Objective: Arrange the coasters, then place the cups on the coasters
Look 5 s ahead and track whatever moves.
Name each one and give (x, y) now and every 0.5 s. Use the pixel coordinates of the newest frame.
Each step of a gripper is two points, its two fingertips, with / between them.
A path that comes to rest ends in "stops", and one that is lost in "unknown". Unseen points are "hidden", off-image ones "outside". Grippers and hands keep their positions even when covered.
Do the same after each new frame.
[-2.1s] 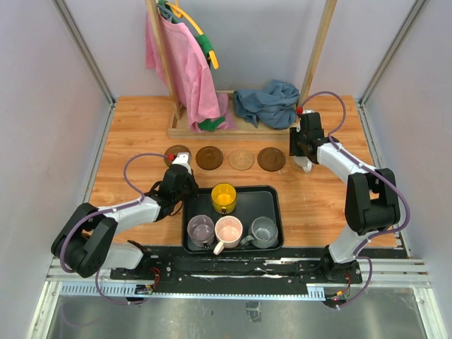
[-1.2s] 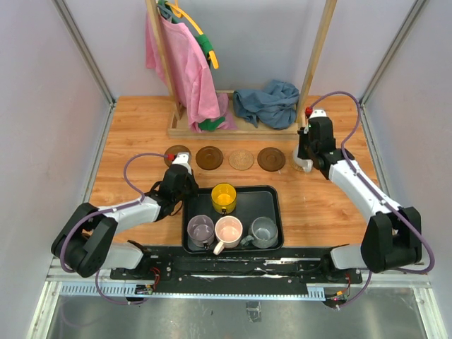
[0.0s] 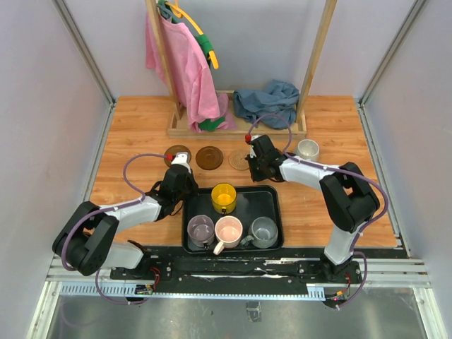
robot's left gripper: (197, 186)/(197, 186) (197, 186)/(197, 186) (196, 186)/(197, 186) (196, 186)/(197, 186) (196, 186)/(197, 186) (196, 187)/(196, 187) (196, 182)/(203, 183) (202, 184)/(210, 185) stops
robot's right gripper: (252, 178)/(252, 178) (250, 183)/(250, 183) (249, 184)/(250, 184) (250, 185)/(250, 185) (250, 187)/(251, 187) (258, 161)/(262, 160) (277, 197)/(296, 195) (281, 221)/(294, 218) (271, 226)/(280, 223) (270, 224)/(274, 223) (265, 211)/(273, 206)

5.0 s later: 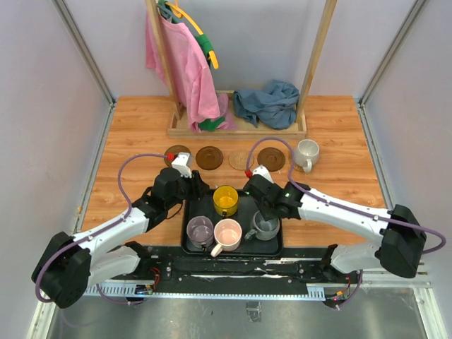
grey mug: (264, 226) (258, 215) (256, 211) (256, 210) (256, 210) (256, 210) (256, 210) (258, 208) (259, 206) (261, 192) (276, 158)
robot's right gripper: (267, 212)/(274, 208) (252, 202)/(265, 192) (260, 186)/(285, 176) (264, 217)/(289, 209) (253, 220)/(277, 212) (252, 224)/(272, 218) (257, 225)/(268, 222) (260, 224)/(265, 223) (263, 222)/(267, 221) (267, 199)/(271, 198) (278, 172)/(282, 171)

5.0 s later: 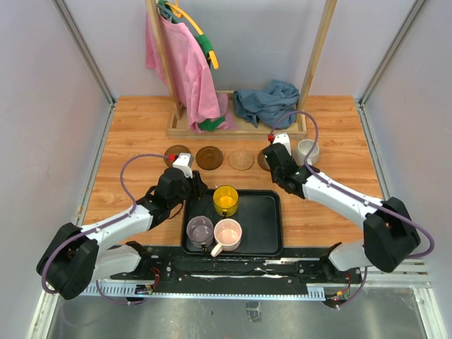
robot's left gripper: (198, 185)/(207, 186) (198, 185)/(206, 186) (198, 185)/(206, 186) (198, 185)/(206, 186) (198, 186)/(206, 187) (198, 186)/(206, 187) (198, 185)/(206, 186) (198, 182)/(206, 183) (203, 186)/(211, 188) (211, 196)/(222, 201) (213, 202)/(230, 210)
robot's right gripper: (278, 172)/(282, 171) (275, 164)/(279, 163) (271, 163)/(275, 163) (272, 164)/(276, 163) (272, 165)/(276, 165) (272, 166)/(276, 165) (269, 166)/(280, 166) (265, 171)/(286, 170) (260, 183)/(282, 180) (255, 191)/(277, 186) (256, 194)/(278, 190)

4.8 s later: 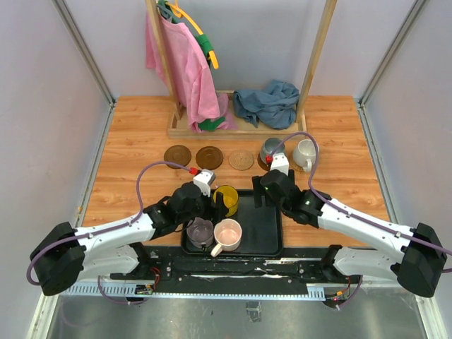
yellow glass mug: (225, 201) (227, 200) (230, 199) (229, 198) (232, 176) (238, 157) (239, 153) stops
robot's left gripper: (212, 202)/(228, 209) (214, 204)/(231, 212) (221, 207)/(229, 210) (223, 209)/(225, 210) (219, 192)/(222, 193) (233, 165)/(236, 165) (228, 161)/(231, 161) (234, 161)/(237, 161) stops
robot's right gripper: (256, 194)/(278, 189) (257, 194)/(279, 189) (257, 195)/(279, 191) (256, 196)/(278, 192) (257, 195)/(280, 192) (270, 192)/(294, 190) (277, 192)/(302, 191) stops

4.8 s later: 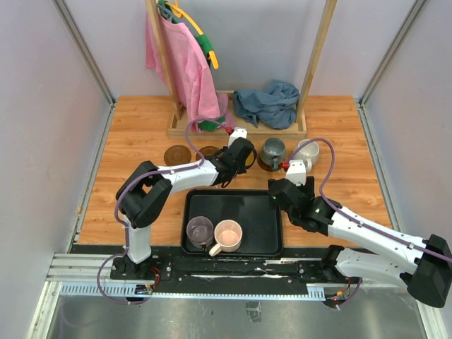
robot's left gripper: (237, 162)/(240, 163) (238, 163)/(241, 163) (238, 163)/(241, 163) (236, 162)/(245, 163) (233, 161)/(247, 162) (233, 165)/(247, 165) (237, 166)/(251, 167) (236, 166)/(253, 168) (223, 163)/(244, 164) (188, 178)/(208, 177) (182, 189)/(201, 188)
robot's right gripper: (275, 195)/(300, 193) (274, 196)/(298, 193) (273, 196)/(298, 194) (274, 196)/(298, 194) (273, 196)/(298, 194) (272, 196)/(297, 194) (272, 196)/(297, 194) (272, 196)/(297, 194) (272, 196)/(297, 193) (264, 195)/(288, 188) (251, 195)/(273, 182)

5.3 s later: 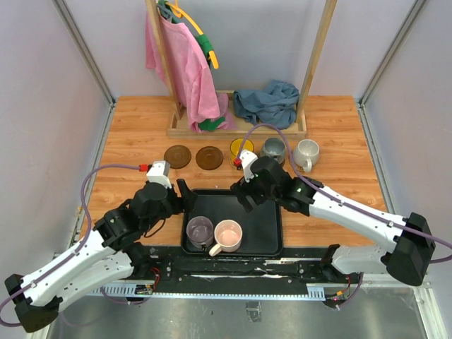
purple glass mug: (200, 232) (200, 232) (200, 232) (200, 232) (200, 232) (204, 227) (208, 217) (210, 209) stops
robot's left gripper: (178, 194)/(197, 194) (184, 201)/(202, 202) (171, 201)/(189, 196) (167, 204)/(185, 197) (167, 206)/(185, 199) (167, 206)/(185, 198) (169, 205)/(187, 198) (175, 204)/(194, 199) (182, 206)/(201, 204) (190, 215)/(210, 215) (193, 219)/(207, 220)
robot's right gripper: (239, 200)/(256, 184) (230, 210)/(238, 196) (213, 214)/(217, 204) (204, 222)/(208, 211) (204, 224)/(208, 214) (207, 217)/(208, 214) (215, 208)/(216, 206) (216, 200)/(219, 198) (214, 198)/(227, 190) (238, 177)/(258, 170) (250, 174)/(272, 168)

